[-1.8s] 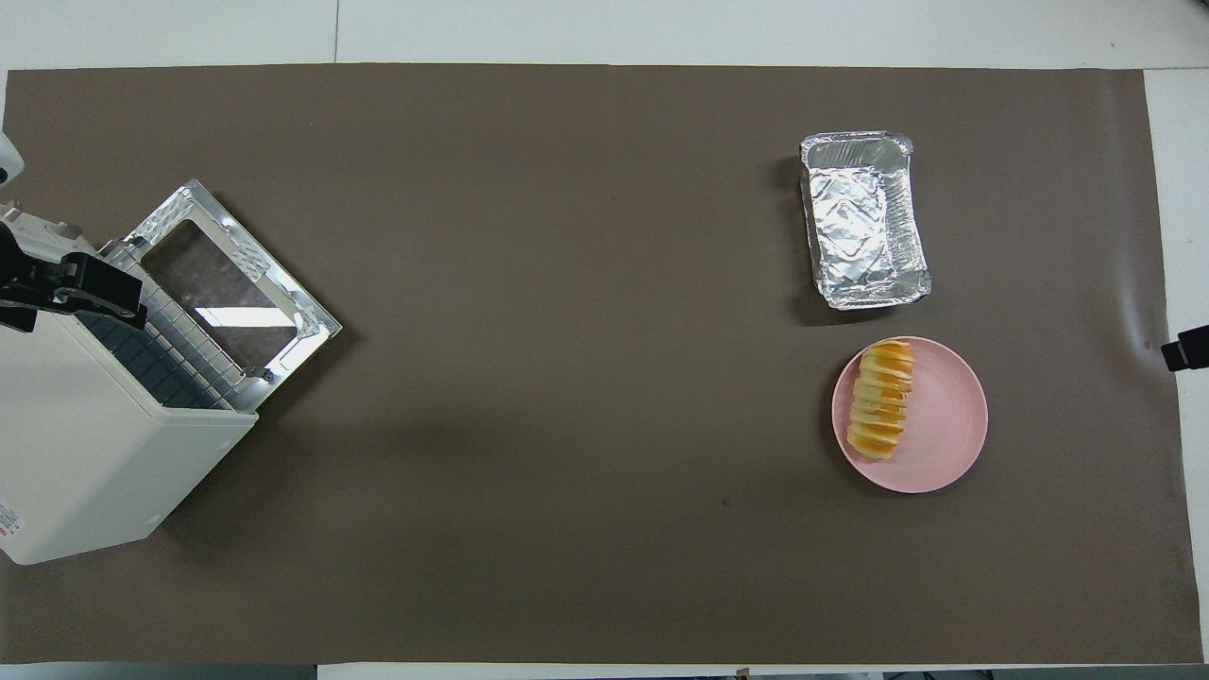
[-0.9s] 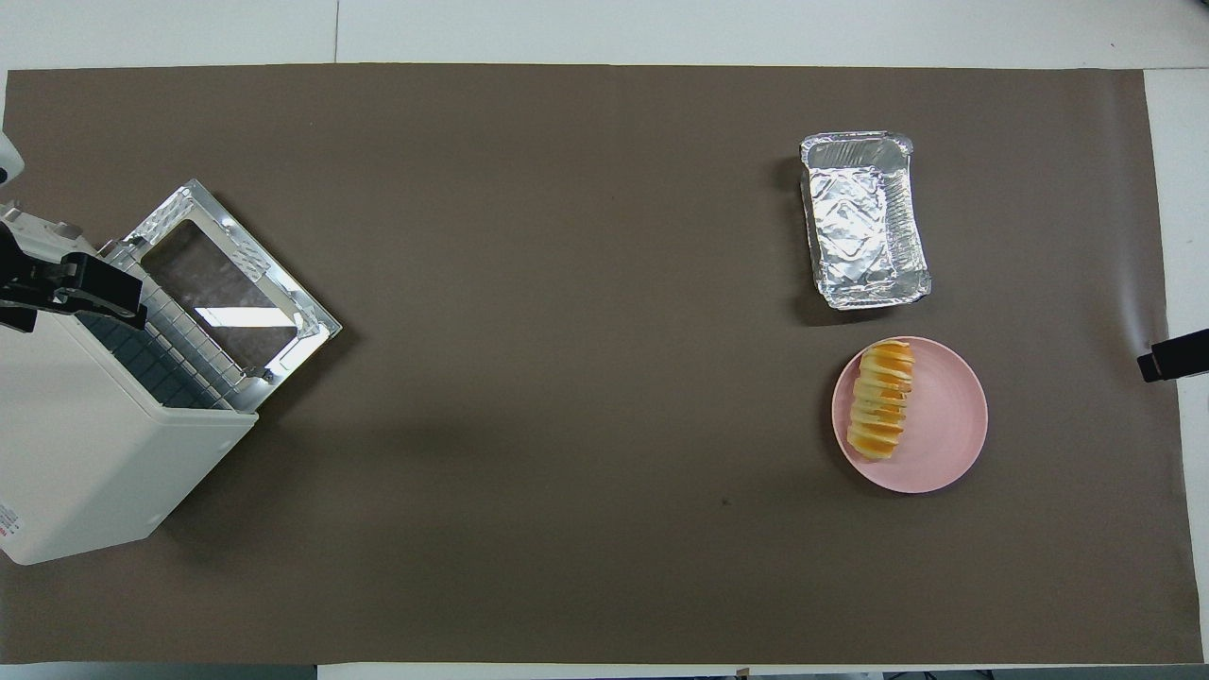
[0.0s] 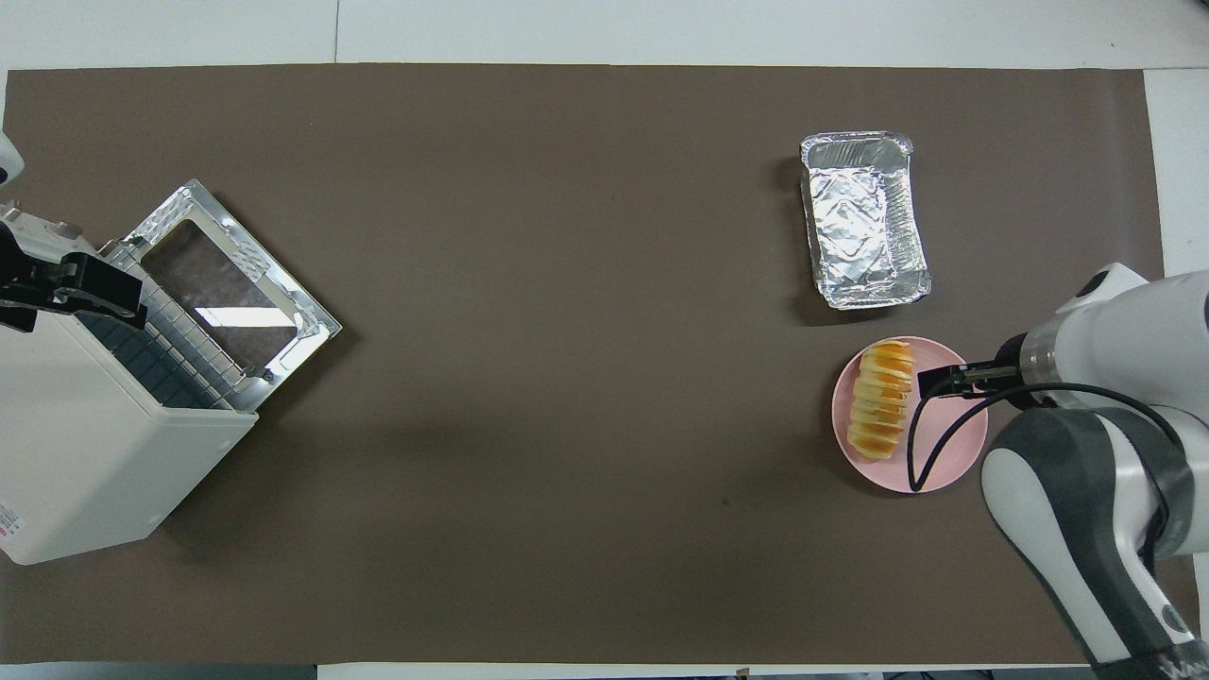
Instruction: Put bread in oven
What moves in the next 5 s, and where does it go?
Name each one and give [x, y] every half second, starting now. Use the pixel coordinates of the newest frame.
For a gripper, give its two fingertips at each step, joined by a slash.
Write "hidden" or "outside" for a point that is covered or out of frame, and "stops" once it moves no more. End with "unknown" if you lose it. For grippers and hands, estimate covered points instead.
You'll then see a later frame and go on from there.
ridged golden bread roll: [880, 399] [880, 399] [880, 399] [883, 399] [890, 393] [912, 351] [936, 274] [897, 213] [856, 210] [842, 218] [839, 223]
robot's right gripper: [1004, 383]/[925, 388] [931, 382]/[860, 385] [923, 392]/[855, 394] [909, 395]/[864, 397] [894, 390]/[883, 390] [921, 358]/[913, 358] [948, 264]/[940, 264] [904, 200]/[897, 201] [864, 194]/[858, 197] [860, 208]/[847, 214] [913, 194]/[852, 218]

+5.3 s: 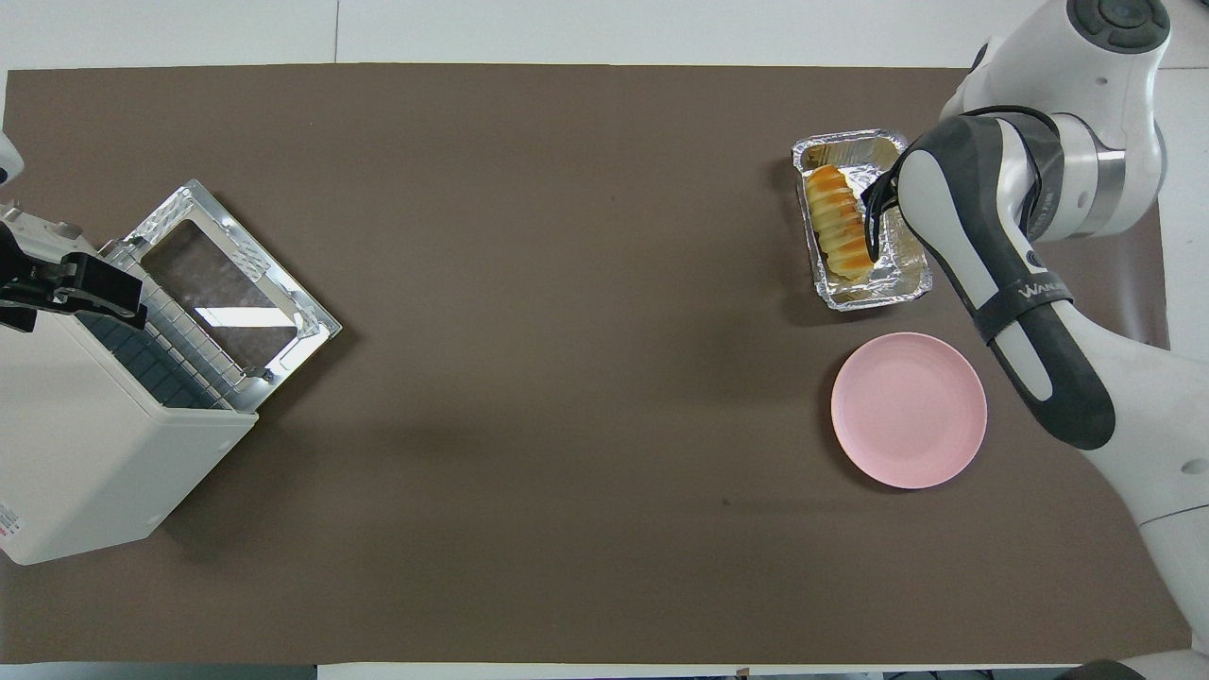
ridged golden bread roll: [839, 223] [839, 223] [840, 224] [852, 229] [829, 228] [733, 228] [596, 266] [553, 298] stops
aluminium foil tray: [861, 219] [861, 219] [862, 219] [867, 221] [849, 222] [750, 221] [608, 261] [566, 296] [566, 305] stops
robot's right gripper: [947, 183]/[882, 208] [957, 189]/[896, 215] [929, 203]/[899, 215] [913, 209]/[912, 209] [910, 202]/[910, 202] [781, 212]/[780, 212] [650, 255]/[650, 255] [613, 298]/[612, 298] [634, 303]/[599, 299] [705, 275]/[634, 260] [898, 221]/[822, 206]

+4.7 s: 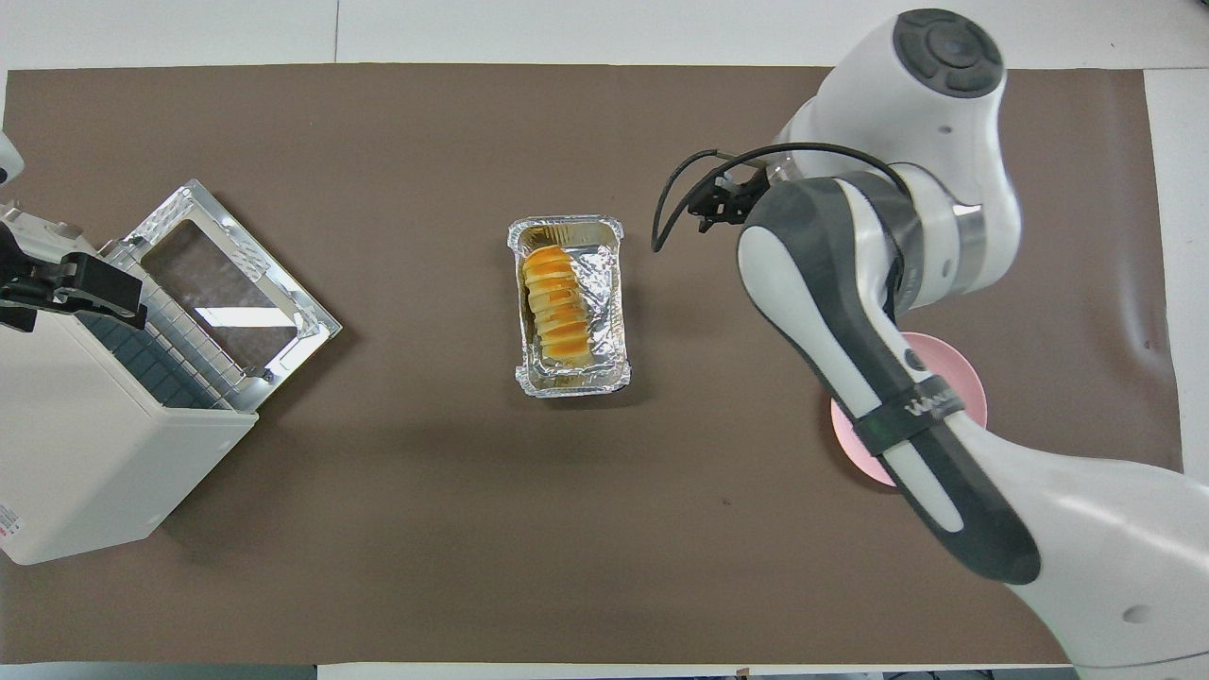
ridged golden bread roll: [555, 304] [555, 304] [555, 304] [555, 304] [555, 304] [555, 304] [555, 304] [555, 304] [555, 304] [522, 287] [335, 236]
aluminium foil tray: [569, 306] [569, 306] [569, 306] [569, 306] [569, 306] [569, 306] [569, 306] [569, 306] [569, 306] [532, 288] [343, 233]
robot's left gripper: [132, 316]/[27, 319] [132, 316]/[27, 319] [132, 316]/[27, 319] [237, 330]/[135, 320] [513, 322]/[420, 321] [597, 276]/[522, 281] [652, 298]/[583, 302] [645, 321]/[590, 324] [615, 320]/[607, 321] [543, 283]/[542, 283] [384, 208]/[383, 208]
robot's right gripper: [782, 247]/[710, 225] [1007, 208]/[927, 201] [1177, 247]/[1089, 255] outside/[1182, 344] outside/[1196, 355] outside/[1196, 353] stops

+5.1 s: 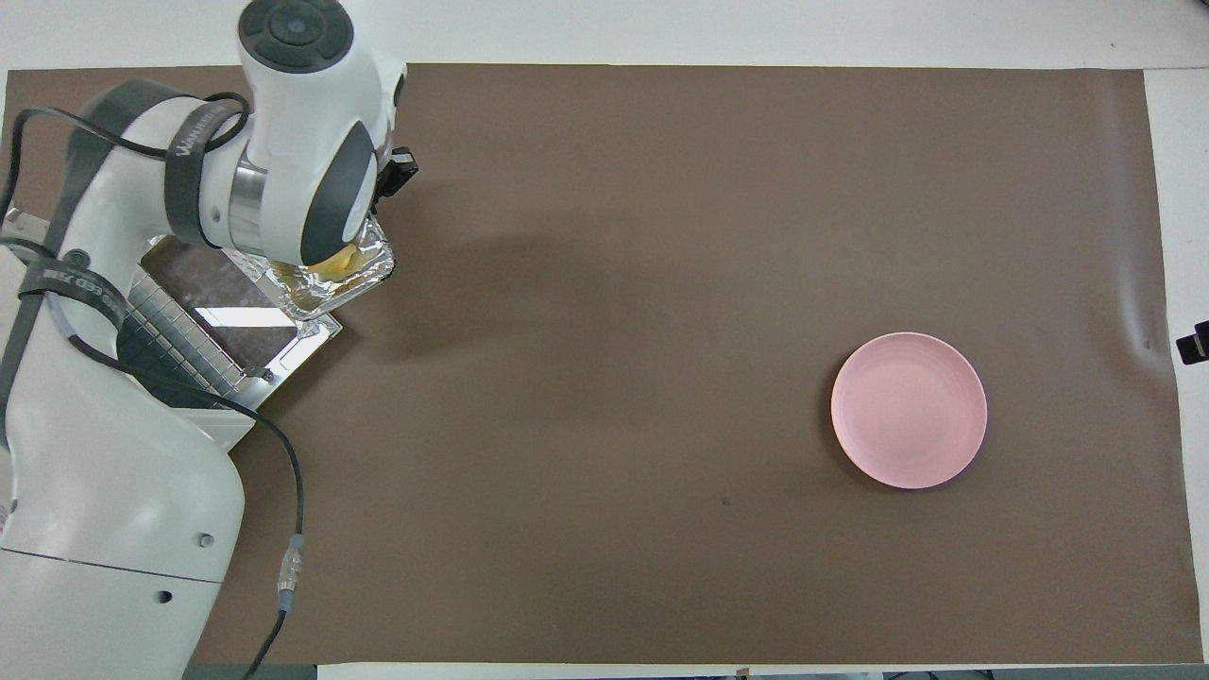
ridged golden bread roll: [306, 229] [183, 263] [147, 291] [115, 317] [117, 336] [128, 345] stops
aluminium foil tray: [314, 225] [188, 259] [149, 293] [119, 307] [116, 320] [123, 328] [127, 322] stops
robot's left gripper: [360, 205]/[359, 205] [246, 233]/[245, 234] [215, 264]/[213, 265] [178, 287]/[177, 288] [176, 313]/[175, 313] [180, 325]/[179, 326] [189, 295]/[160, 312] [203, 250]/[122, 280] [184, 194]/[96, 227] [33, 291]/outside [103, 328]/outside
robot's right gripper: outside/[1189, 353] outside/[1150, 350] outside/[1136, 350] outside/[1143, 350] stops

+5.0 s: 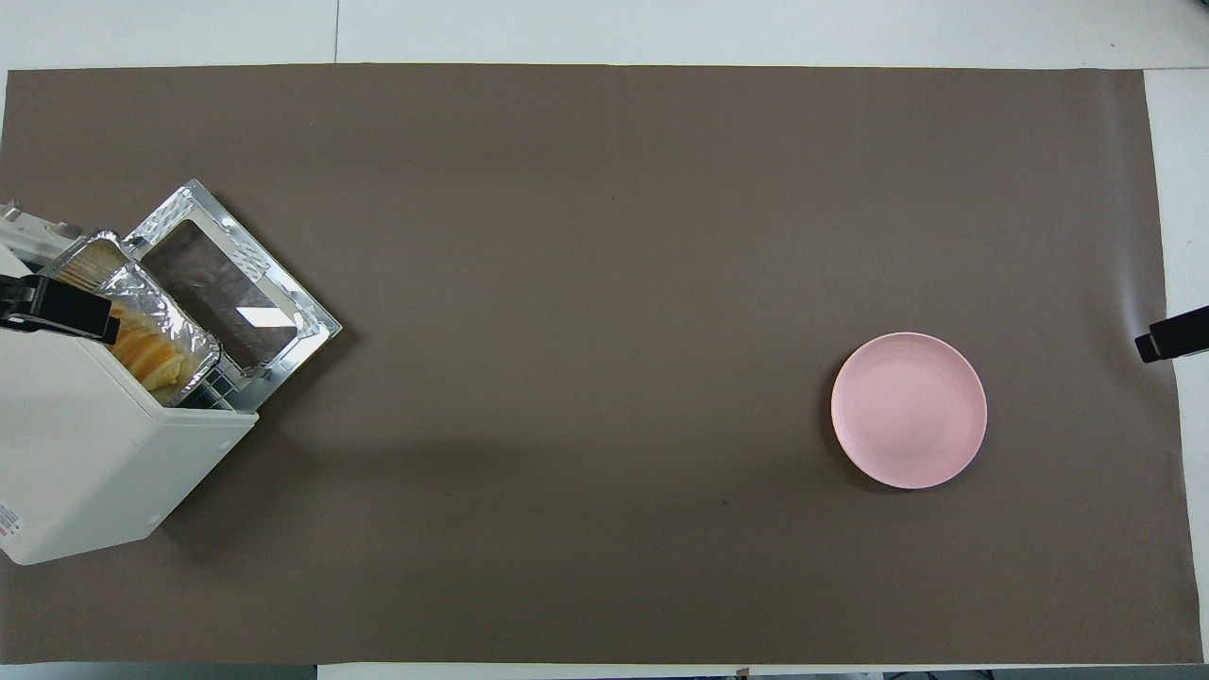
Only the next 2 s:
robot's left gripper: [103, 328]/outside [106, 325]/outside [141, 315]/[32, 307] stops

